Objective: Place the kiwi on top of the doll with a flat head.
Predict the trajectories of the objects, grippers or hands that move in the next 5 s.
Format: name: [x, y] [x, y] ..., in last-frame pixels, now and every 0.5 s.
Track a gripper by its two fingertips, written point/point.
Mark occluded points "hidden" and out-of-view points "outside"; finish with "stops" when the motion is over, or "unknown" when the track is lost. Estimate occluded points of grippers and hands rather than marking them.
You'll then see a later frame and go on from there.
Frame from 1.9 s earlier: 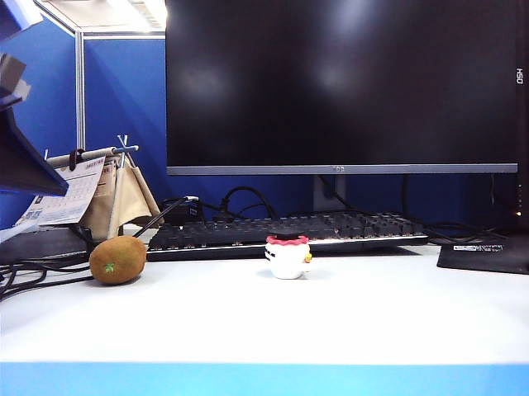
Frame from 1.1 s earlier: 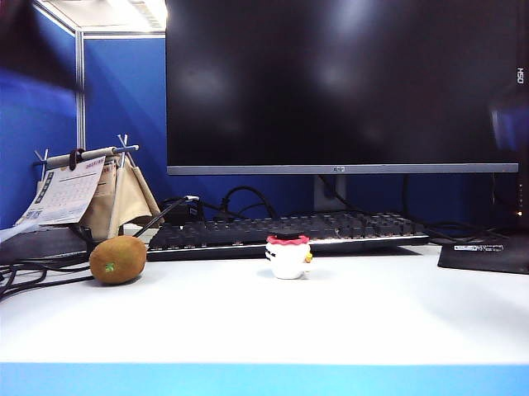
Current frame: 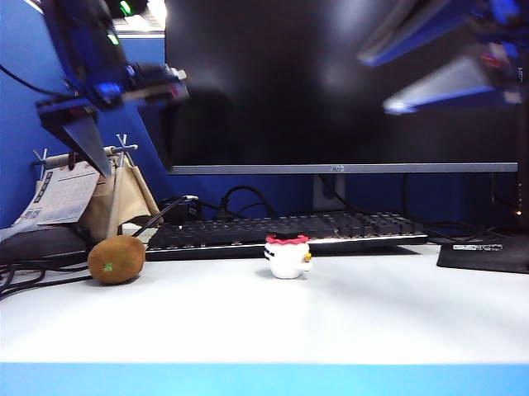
brown kiwi: [117, 260] [117, 260] [118, 260] [123, 260] [143, 260] [150, 234] [211, 142] [252, 153] [274, 183] [279, 197] [282, 207]
left gripper: [108, 177]/[169, 171] [91, 220]/[157, 212] [79, 254]/[149, 246] [96, 265]/[165, 260] [119, 263]/[171, 269] [125, 232]/[172, 243] [187, 140]/[232, 148] [231, 152]/[272, 160] [253, 182]/[293, 189] [259, 197]/[298, 204] [262, 207]/[302, 215]
right gripper: [360, 60]/[384, 108] [357, 87]/[388, 130] [357, 105]/[391, 143] [353, 114]/[387, 150] [352, 118]/[386, 152] [362, 125]/[397, 157] [371, 132]/[408, 165] [373, 133]/[409, 168] stops

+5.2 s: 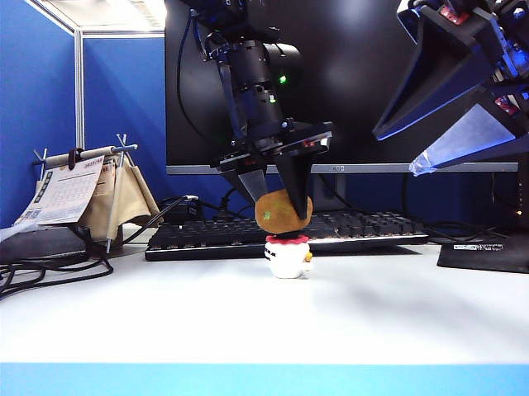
left gripper: [263, 211]/[303, 219] [258, 218]/[306, 217] [247, 180]/[293, 170] [233, 106]/[267, 88] outside outside outside [48, 272]/[45, 284] [17, 310]/[12, 320] outside outside
right gripper: [375, 136]/[411, 170] [375, 136]/[410, 169] [372, 130]/[404, 163] [379, 94]/[403, 124] [398, 59]/[414, 83] outside outside [503, 191]/[527, 208] [505, 192]/[524, 209] [516, 198]/[527, 211] [516, 199]/[527, 212]

